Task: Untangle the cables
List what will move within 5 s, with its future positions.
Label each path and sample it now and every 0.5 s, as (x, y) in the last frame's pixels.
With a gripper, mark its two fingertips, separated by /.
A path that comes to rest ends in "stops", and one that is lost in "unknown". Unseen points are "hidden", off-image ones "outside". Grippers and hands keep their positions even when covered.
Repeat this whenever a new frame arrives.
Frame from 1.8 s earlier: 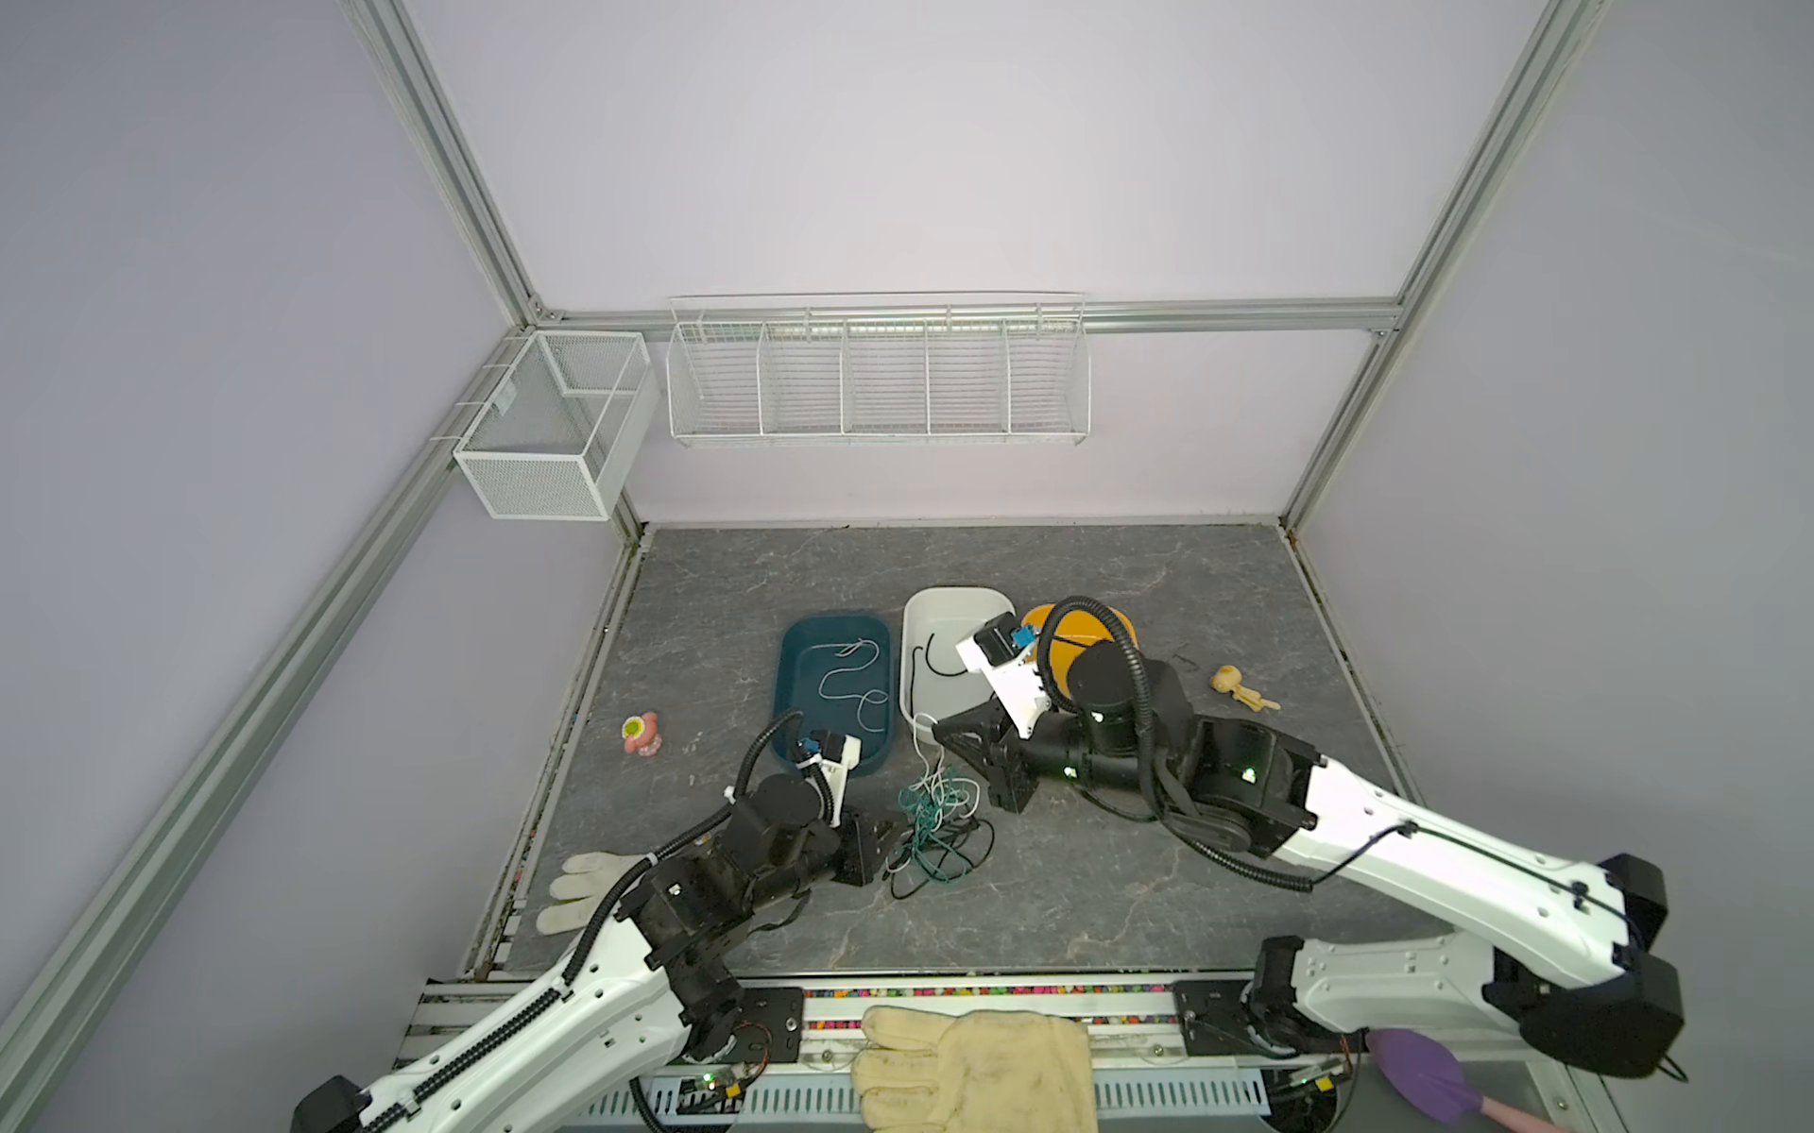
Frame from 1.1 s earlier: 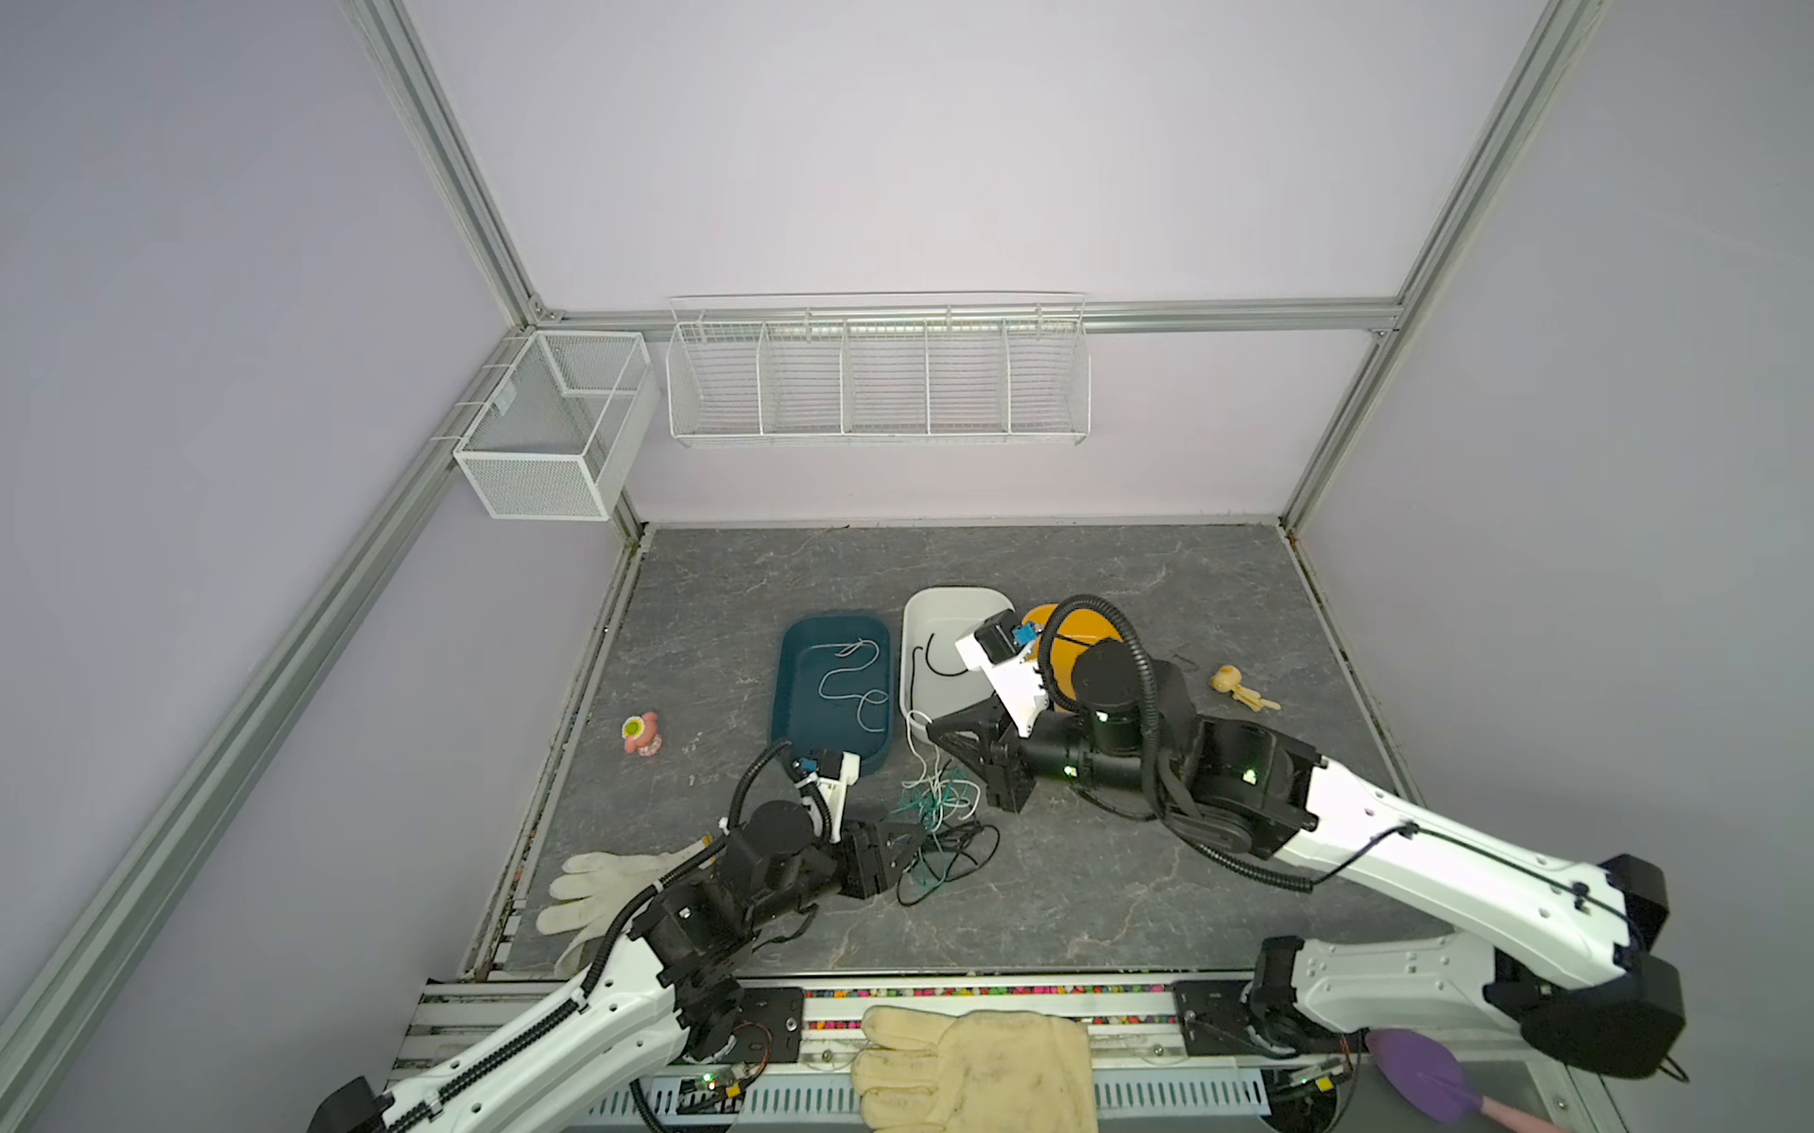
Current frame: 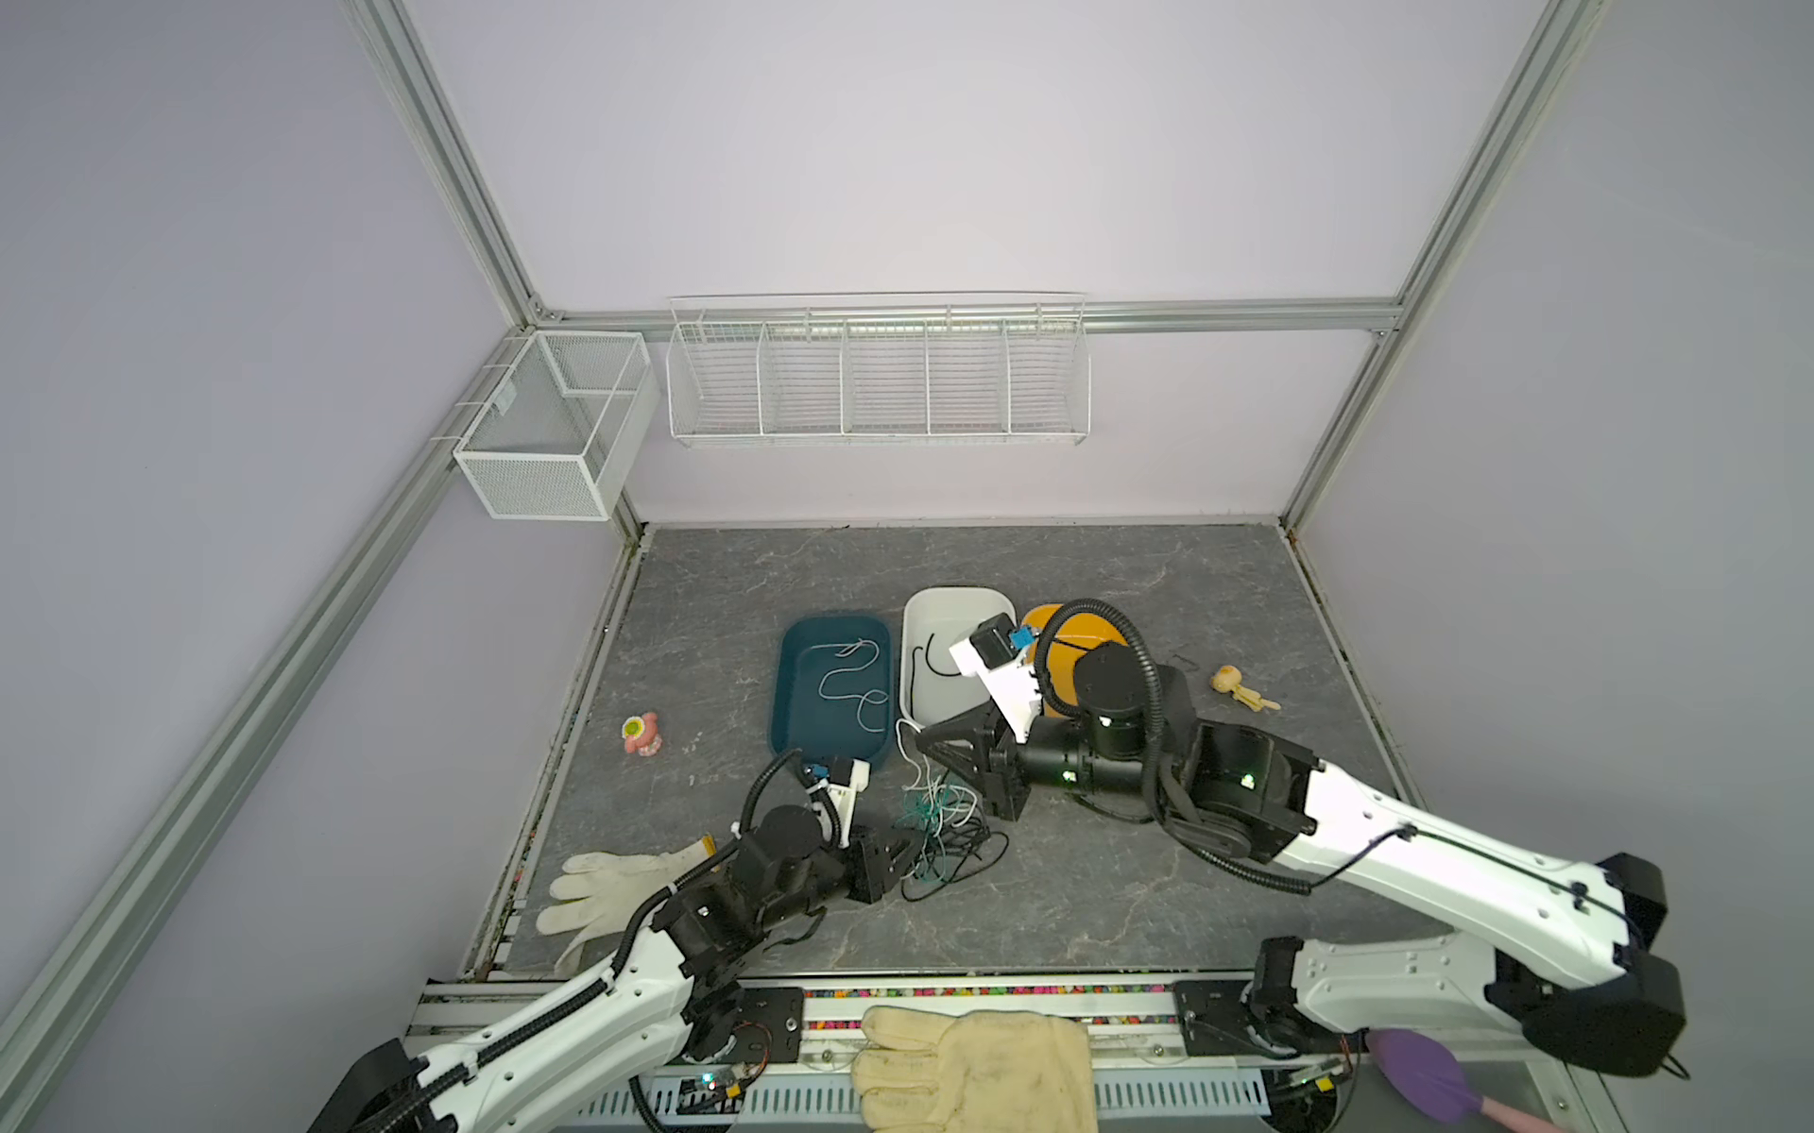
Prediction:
long white cable: (933, 785) (938, 777) (943, 769) (974, 751) (986, 802) (981, 883) stops
green cable: (930, 813) (922, 817) (914, 821) (907, 825) (901, 826) stops
robot's left gripper: (908, 838)/(922, 840) (910, 840)/(912, 840) (897, 844)/(899, 845) (880, 861)/(882, 861) stops
robot's right gripper: (915, 744)/(917, 741) (927, 742)/(929, 739) (967, 730)/(969, 728) (1020, 689)/(1023, 686) (1061, 651)/(1064, 648) (1113, 594)/(1116, 591) (977, 808)/(995, 782) (890, 830)/(908, 817) (867, 850)/(886, 842) (868, 869)/(887, 862) (863, 868)/(881, 862)

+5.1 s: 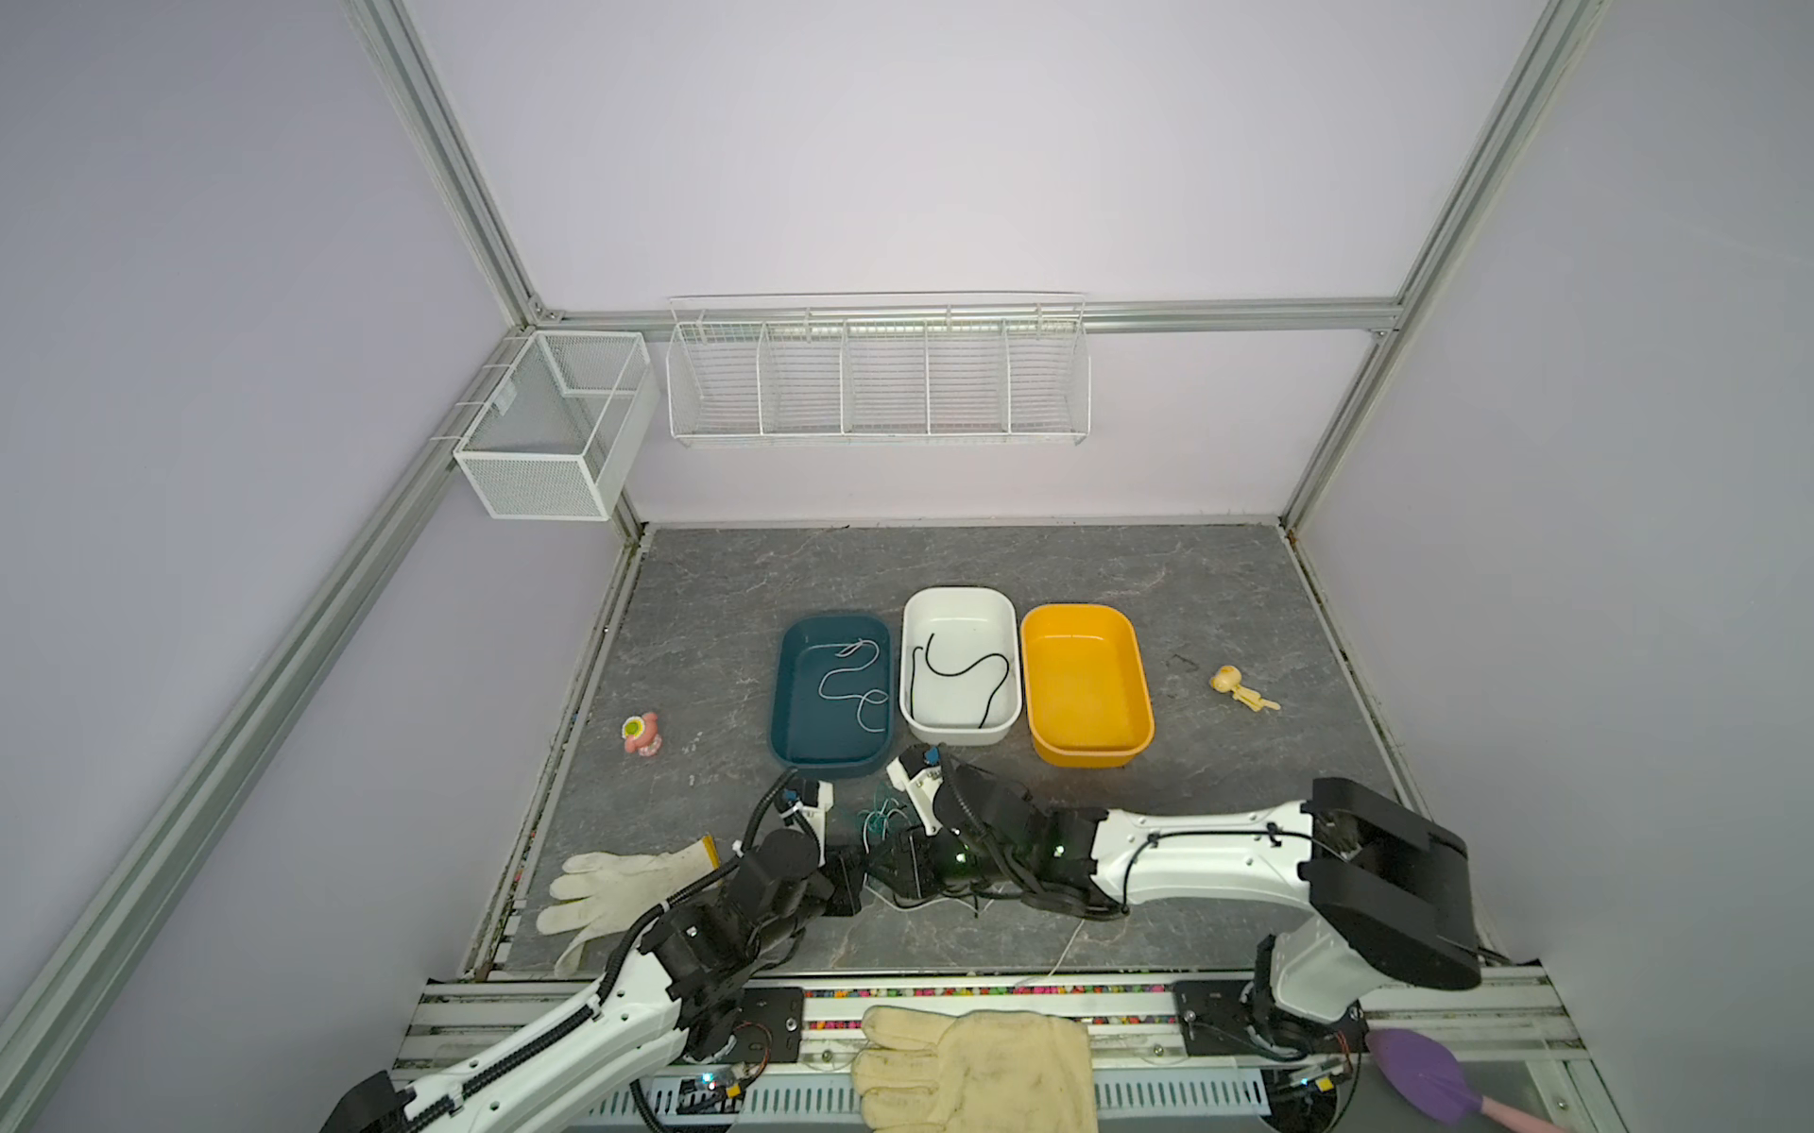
long white cable: (981, 889) (981, 889) (987, 883) (990, 858) (998, 790) (995, 725) (919, 666) (867, 634) (852, 663) (836, 691) (839, 722)
robot's left gripper: (870, 854)/(872, 853) (871, 854)/(873, 854) (872, 854)/(873, 854) (871, 859)/(873, 859) (869, 856)/(873, 856) (847, 822)/(882, 819) (789, 782)/(860, 771) (697, 741)/(786, 736) (675, 756)/(765, 745) stops
robot's right gripper: (862, 867)/(878, 862) (853, 856)/(860, 854) (871, 839)/(873, 838) (934, 779)/(936, 777) (1000, 706)/(1002, 703) (994, 631)/(996, 628) (898, 560)/(900, 558) (831, 522)/(834, 522) (802, 518)/(805, 518) (806, 609)/(808, 609) (823, 638)/(826, 637)

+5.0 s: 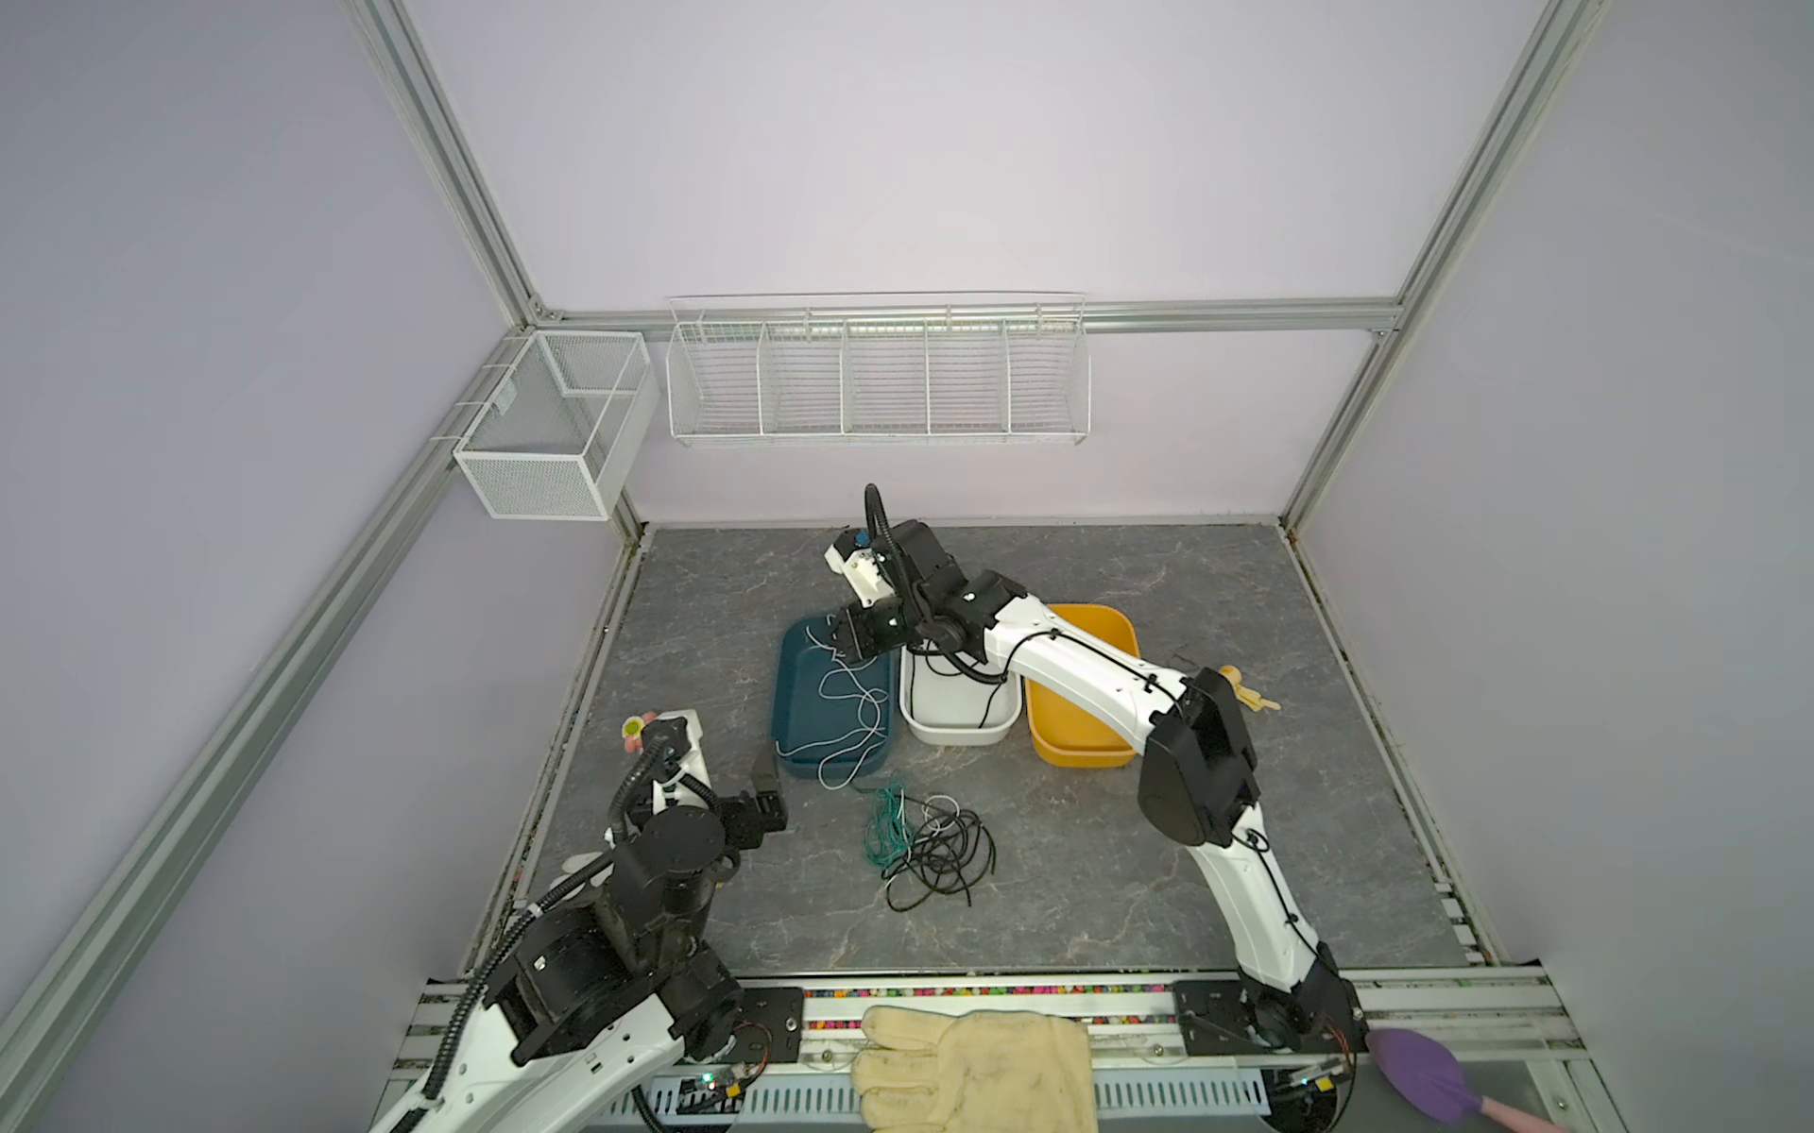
robot's right gripper: (823, 638)/(826, 637) (826, 647)/(828, 646) (830, 665)/(833, 664) (827, 683)/(843, 677) (821, 696)/(860, 678) (829, 777)/(870, 767) (814, 785)/(855, 783) (818, 776)/(838, 775) (811, 758)/(830, 758) (809, 717)/(844, 715) (822, 683)/(825, 683)

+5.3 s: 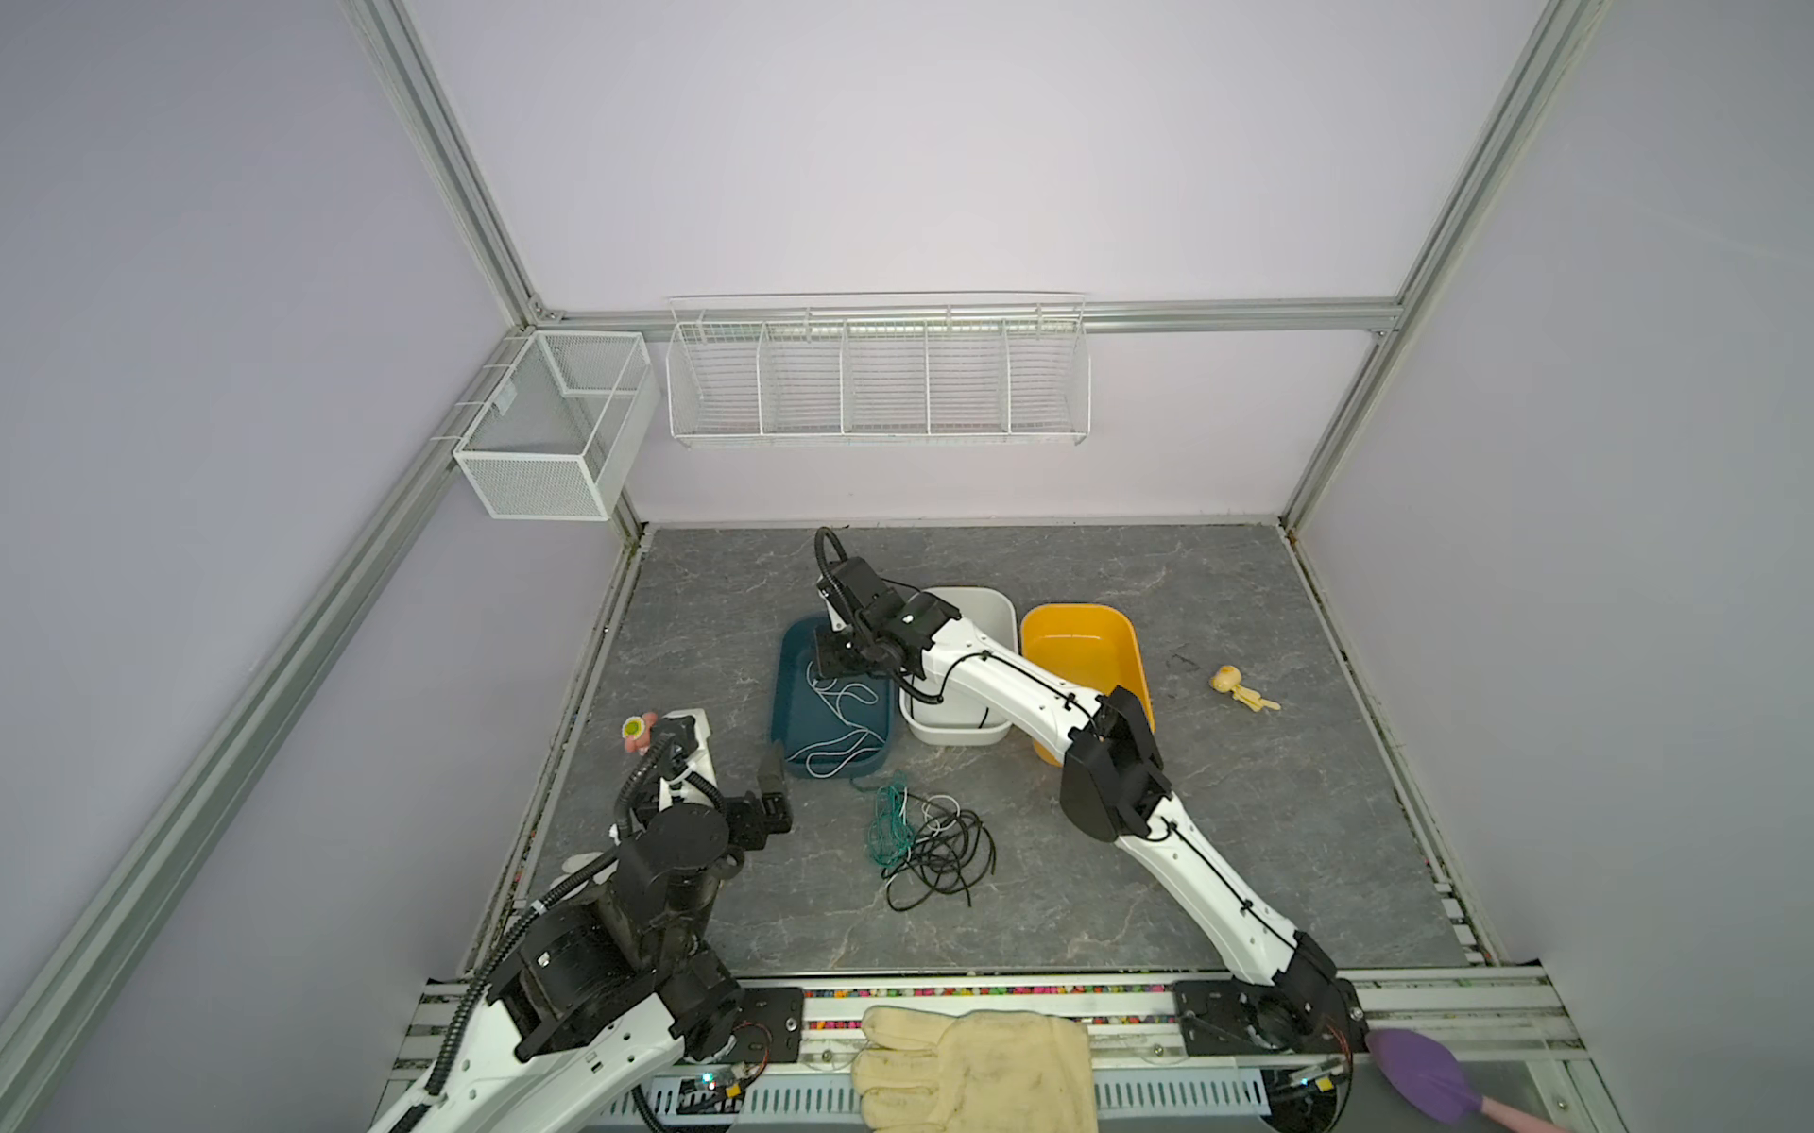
black cable: (938, 853) (938, 853) (938, 853) (938, 853) (938, 853) (938, 853) (938, 853) (940, 851) (952, 843) (982, 823) (1009, 804)
coiled black cable: (949, 850) (949, 850) (949, 850) (949, 850) (949, 850) (949, 855) (949, 861) (949, 868) (957, 870) (982, 873) (995, 881)
robot's left gripper: (689, 753)/(779, 747) (690, 753)/(779, 747) (719, 751)/(807, 756) (803, 758)/(881, 768) (830, 814)/(894, 813) (853, 841)/(914, 839) (860, 852)/(902, 847) (869, 857)/(899, 852) (867, 864)/(894, 859) stops
robot's right gripper: (818, 658)/(821, 657) (817, 710)/(856, 699) (862, 696)/(914, 675) (958, 811)/(999, 777) (944, 827)/(969, 804) (949, 820)/(953, 816) (953, 822)/(955, 819) (960, 822)/(962, 819) (987, 812)/(988, 809) (1021, 783)/(1022, 780) (1048, 759)/(1049, 756)

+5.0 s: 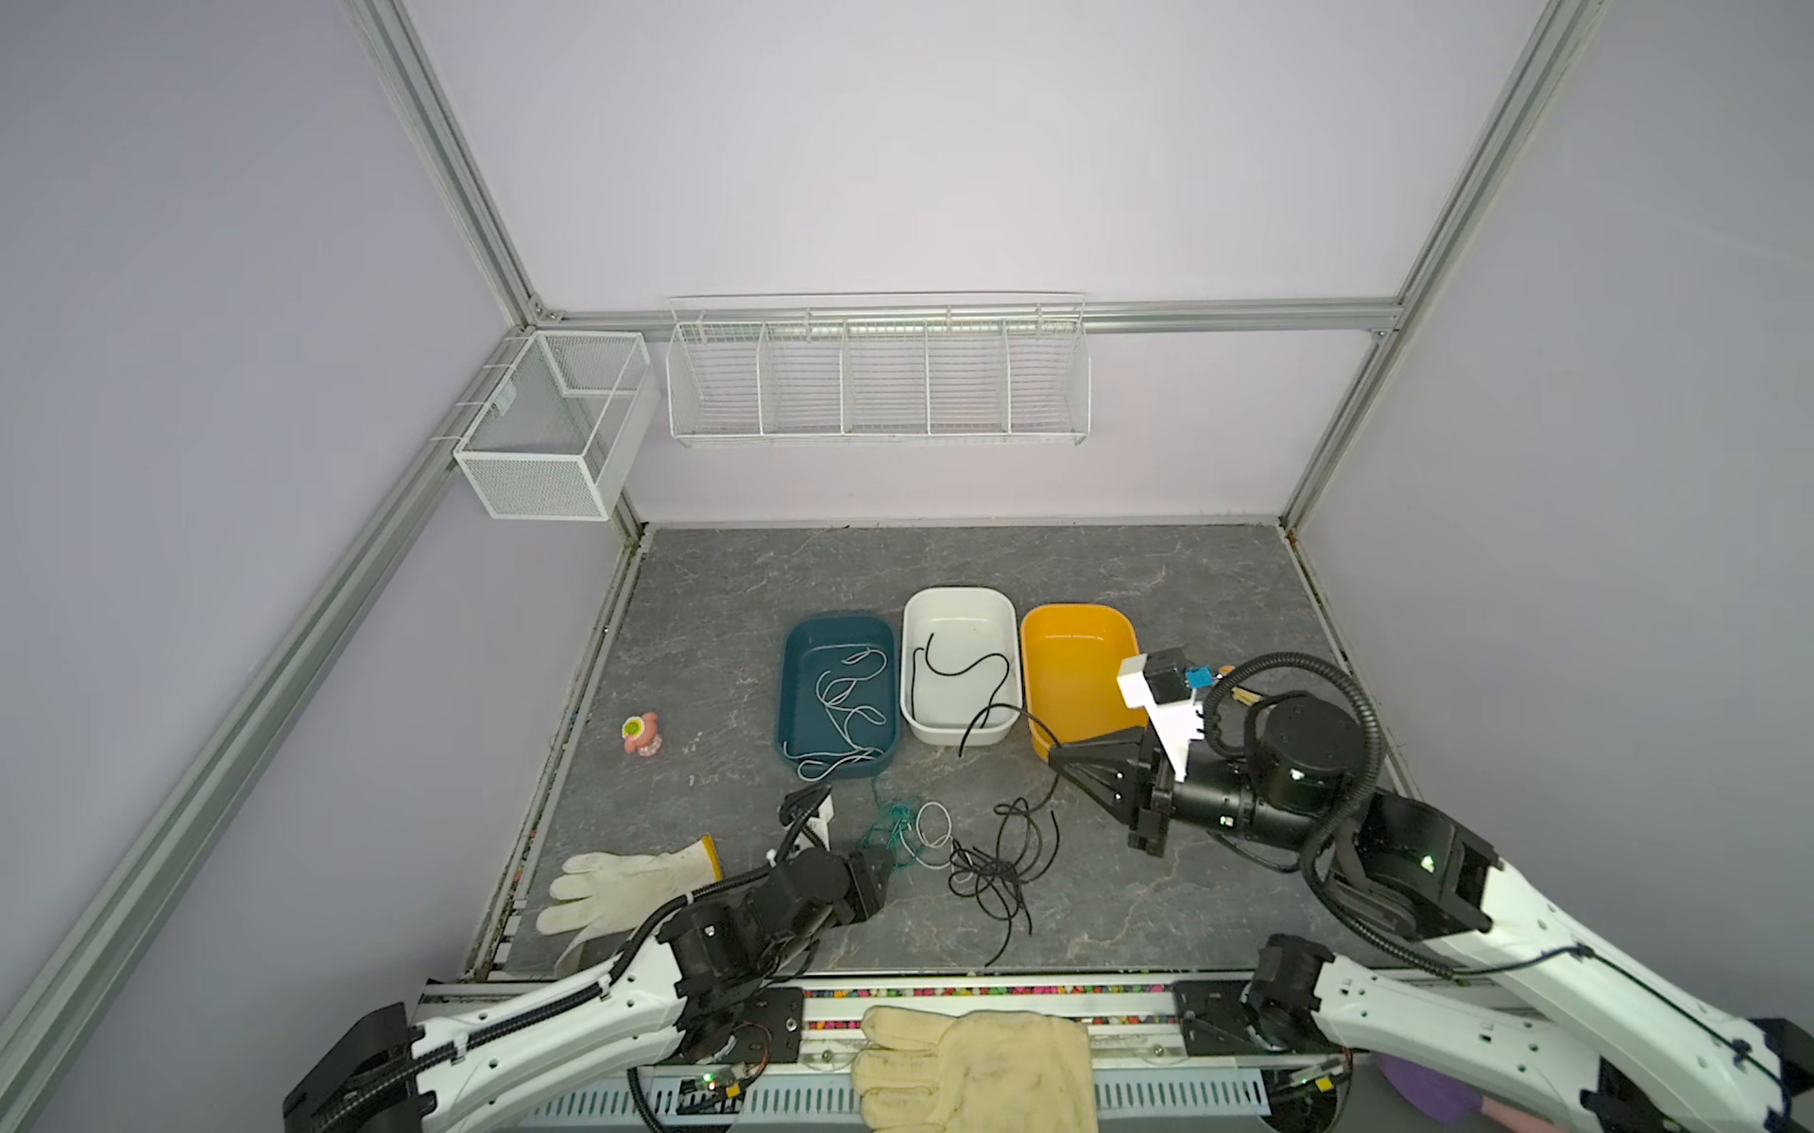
black cable: (1009, 804) (998, 804) (993, 791) (999, 762) (1038, 724) (1083, 686) (1128, 652) (1103, 633) (1049, 615) (1003, 593) (982, 598)
short white cable: (930, 833) (935, 836) (939, 840) (945, 847) (948, 855) (951, 860) stops
robot's left gripper: (856, 867)/(889, 859) (864, 842)/(908, 834) (920, 854)/(972, 866) (938, 848)/(990, 862) (943, 859)/(985, 870) (932, 869)/(974, 879) (937, 873)/(968, 880) (921, 865)/(964, 876) (862, 831)/(918, 843) (834, 767)/(914, 778) (784, 681)/(867, 684)
robot's right gripper: (1048, 759)/(1049, 756) (1022, 756)/(1023, 753) (1019, 737)/(1021, 734) (1028, 722)/(1029, 719) (1071, 685)/(1072, 681) (1181, 615)/(1183, 612) (1230, 549)/(1232, 546) (1155, 562)/(1158, 559) (1088, 533)/(1091, 531) (1036, 508)/(1039, 507) (1007, 501)/(1010, 501)

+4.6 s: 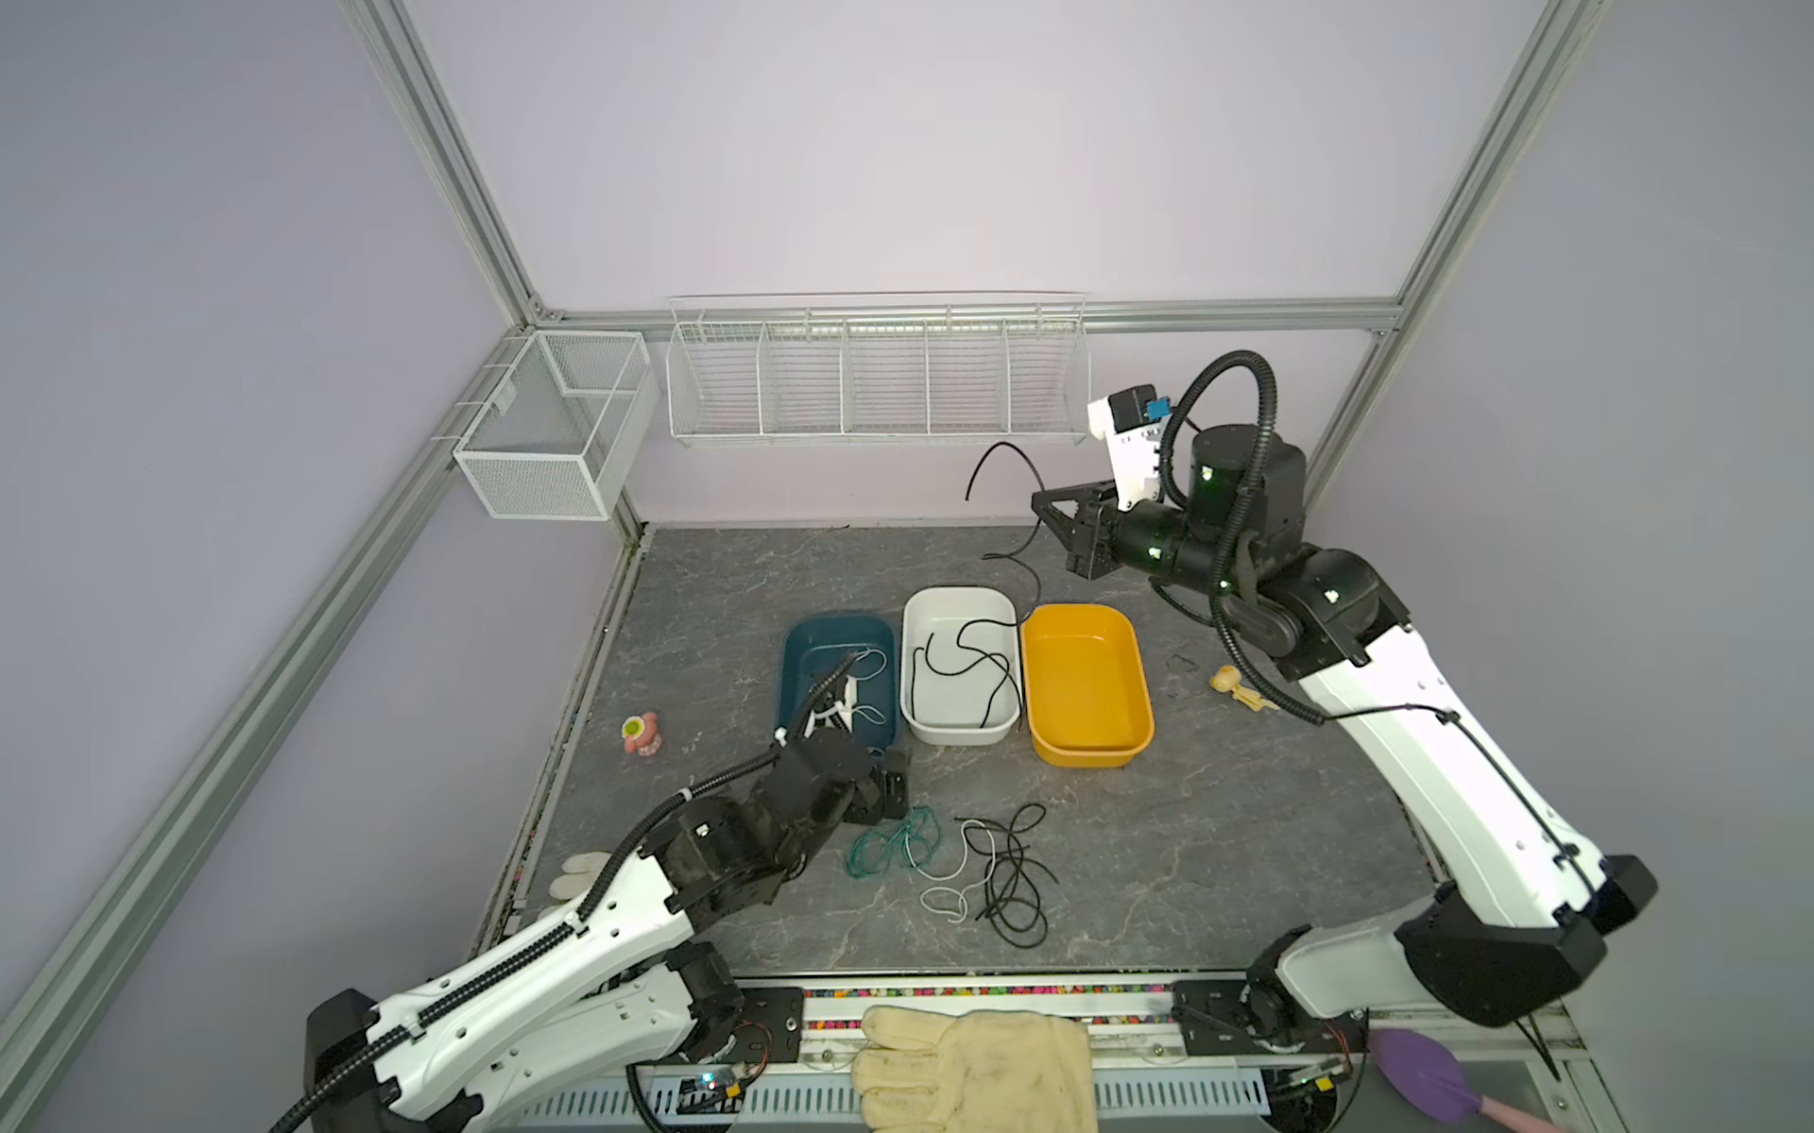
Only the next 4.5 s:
black cable: (998, 589) (978, 600) (969, 632) (964, 659) (959, 683) stops
robot's left gripper: (827, 744)/(907, 753) (777, 672)/(859, 673) (783, 669)/(862, 681) (767, 663)/(847, 675) (764, 661)/(844, 673) (772, 662)/(850, 677) stops
robot's right gripper: (1032, 501)/(1036, 500) (999, 507)/(1001, 506) (980, 546)/(982, 546) (981, 616)/(983, 616) (969, 657)/(971, 656) (965, 667)/(974, 665) (965, 672)/(996, 667) (962, 665)/(1006, 654) (990, 774)/(1039, 760) (1021, 828)/(1076, 844)

